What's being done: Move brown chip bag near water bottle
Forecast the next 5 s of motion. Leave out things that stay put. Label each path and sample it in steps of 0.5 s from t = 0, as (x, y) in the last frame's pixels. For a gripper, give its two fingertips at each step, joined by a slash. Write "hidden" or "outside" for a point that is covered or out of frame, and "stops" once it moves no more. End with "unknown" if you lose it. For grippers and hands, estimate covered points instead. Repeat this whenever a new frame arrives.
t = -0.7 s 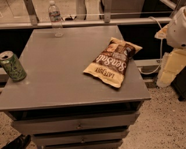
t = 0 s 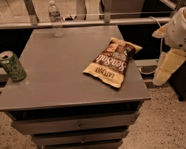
brown chip bag: (112, 61) (112, 61) (112, 61) (112, 60) (111, 58) (115, 52) (119, 45) (116, 43) (100, 35) (84, 27) (77, 26)
robot gripper with yellow fingers: (157, 84)/(153, 35) (140, 74)/(141, 33) (123, 65)/(128, 30) (118, 64)/(124, 37) (116, 59)/(119, 47) (120, 50)/(122, 40) (124, 40)/(126, 34) (121, 38)/(123, 32) (106, 30)/(108, 25) (91, 23)/(93, 19) (82, 22)/(84, 18)

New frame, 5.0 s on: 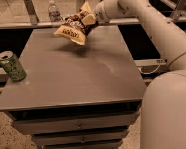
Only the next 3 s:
brown chip bag: (77, 26) (75, 29) (72, 31) (72, 32) (72, 33) stops
robot gripper with yellow fingers: (82, 22)/(84, 18) (79, 25)/(81, 21) (76, 27)/(78, 23) (75, 29)/(77, 25) (77, 29)/(79, 23) (80, 28)/(84, 19) (84, 26)/(88, 16)

